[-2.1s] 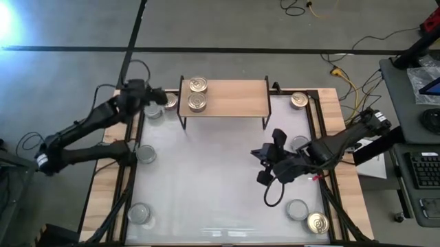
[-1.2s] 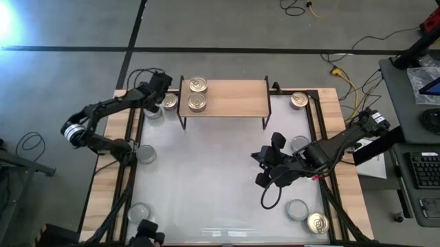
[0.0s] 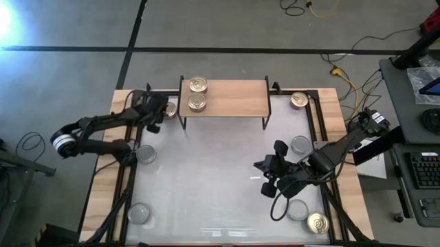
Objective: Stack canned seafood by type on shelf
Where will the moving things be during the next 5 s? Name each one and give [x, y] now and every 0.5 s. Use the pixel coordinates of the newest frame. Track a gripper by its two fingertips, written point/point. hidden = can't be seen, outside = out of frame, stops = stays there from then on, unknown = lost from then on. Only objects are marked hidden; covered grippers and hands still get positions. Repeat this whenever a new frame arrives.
pink-labelled seafood can: [169, 110] [171, 119] [172, 128] [181, 147] [183, 150] [184, 150] [184, 150] [184, 148] [201, 154] [216, 157] [219, 157]
robot's left gripper: [164, 113]/[165, 110] [165, 123]/[166, 120] [166, 132]/[167, 129] [176, 149]/[178, 148] [194, 158]/[195, 159] [178, 148]/[180, 151] [158, 144]/[160, 146] [166, 143]/[168, 145] [190, 156]/[192, 158] [213, 171]/[213, 174] [205, 160]/[207, 165]
robot's right gripper: [254, 165]/[254, 165] [255, 170]/[255, 170] [252, 182]/[252, 182] [244, 195]/[244, 194] [236, 180]/[236, 180] [237, 176]/[237, 176] [234, 167]/[234, 167] [235, 168]/[235, 167] [235, 169]/[235, 169] [240, 169]/[240, 169] [239, 162]/[239, 162]

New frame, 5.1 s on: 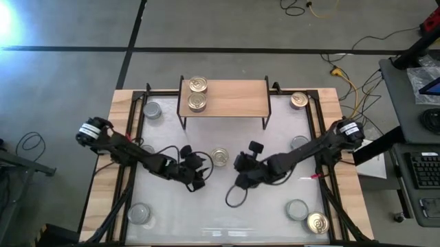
pink-labelled seafood can: [219, 157] [219, 157] [220, 159] [219, 161] [221, 162] [221, 167] [221, 171] [222, 175] [221, 173] [202, 125] [191, 81]
robot's left gripper: [206, 160]/[209, 167] [209, 159]/[216, 171] [213, 158]/[220, 171] [214, 157]/[221, 170] [216, 160]/[223, 173] [218, 162]/[225, 177] [221, 163]/[226, 179] [225, 166]/[228, 183] [220, 165]/[223, 182] [196, 100]/[204, 116] [191, 74]/[198, 88]
robot's right gripper: [237, 158]/[237, 158] [231, 150]/[231, 150] [228, 150]/[228, 150] [226, 156]/[226, 155] [228, 156]/[228, 156] [229, 157]/[229, 157] [234, 161]/[235, 161] [228, 164]/[228, 164] [236, 163]/[236, 163] [240, 162]/[240, 162] [241, 160]/[241, 160]

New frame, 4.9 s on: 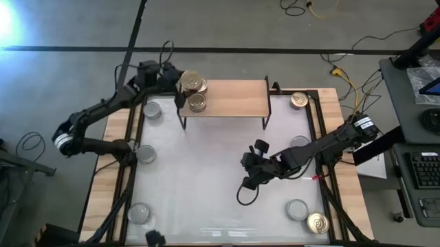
robot's left gripper: [191, 74]/[197, 89] [195, 71]/[201, 85] [196, 73]/[201, 88] [196, 74]/[201, 88] [195, 75]/[201, 89] [196, 76]/[200, 90] [194, 75]/[199, 89] [193, 75]/[197, 89] [193, 76]/[198, 90] [190, 70]/[195, 86] [183, 74]/[187, 90]
robot's right gripper: [241, 161]/[241, 161] [239, 151]/[239, 151] [234, 128]/[234, 128] [221, 100]/[221, 100] [205, 81]/[205, 80] [197, 81]/[197, 81] [198, 82]/[198, 82] [198, 82]/[198, 82] [197, 79]/[197, 79] [197, 79]/[197, 79] [206, 81]/[206, 81]

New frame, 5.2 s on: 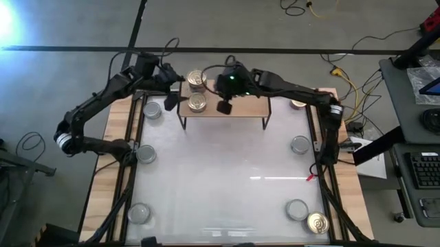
blue-labelled seafood can: [298, 101] hidden hidden [298, 101] [298, 101] [298, 101] [298, 101] hidden hidden hidden [284, 114]
robot's left gripper: [186, 82]/[189, 99] [200, 112]/[198, 132] [201, 121]/[199, 140] stops
robot's right gripper: [216, 90]/[216, 89] [265, 89]/[265, 89] [280, 107]/[280, 106] [294, 114]/[294, 114] [301, 110]/[301, 110] [301, 105]/[301, 105] [299, 101]/[300, 101] [297, 99]/[297, 99] [294, 100]/[294, 100] [289, 112]/[289, 112] [288, 115]/[288, 115]

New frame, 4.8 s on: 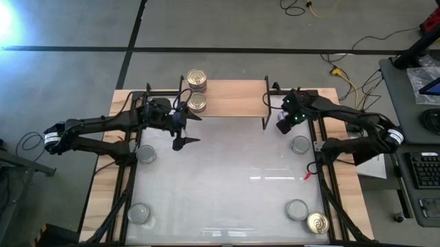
blue-labelled seafood can: [286, 115] [280, 113] [274, 107] [275, 107] [276, 108] [276, 113] [275, 117] [275, 119] [275, 125] [272, 136] [270, 147]
robot's left gripper: [202, 121]/[200, 139] [202, 120]/[201, 139] [202, 120]/[201, 139] [202, 120]/[201, 139] [202, 121]/[201, 139] [202, 121]/[201, 139] [204, 118]/[203, 137] [204, 122]/[202, 142] [205, 131]/[202, 150] [206, 148]/[201, 169] [207, 178]/[203, 199]
robot's right gripper: [287, 121]/[287, 120] [283, 113]/[283, 113] [276, 103]/[276, 103] [277, 101]/[278, 100] [276, 100]/[280, 97] [277, 112]/[280, 110] [284, 104]/[287, 102] [278, 105]/[282, 104] [272, 118]/[275, 118] [265, 142]/[269, 140] [260, 151]/[263, 145]

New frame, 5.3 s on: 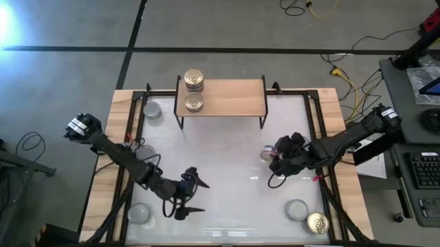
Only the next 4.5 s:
blue-labelled seafood can: [269, 154] [272, 156] [259, 165] [247, 167] [237, 168] [238, 171] [239, 171] [236, 171] [233, 172] [232, 172]
robot's left gripper: [209, 189]/[205, 210] [212, 192]/[207, 214] [210, 188]/[205, 210] [212, 182]/[208, 204] [212, 182]/[208, 204] [212, 181]/[208, 204] [208, 171]/[209, 191] [213, 172]/[216, 190] [220, 170]/[223, 187] [222, 168]/[224, 185]
robot's right gripper: [270, 155]/[277, 147] [273, 158]/[280, 148] [259, 165]/[263, 160] [245, 166]/[249, 164] [235, 167]/[241, 163] [233, 168]/[240, 159] [257, 175]/[260, 160] [246, 176]/[248, 160] [239, 182]/[238, 166] [244, 182]/[244, 166]

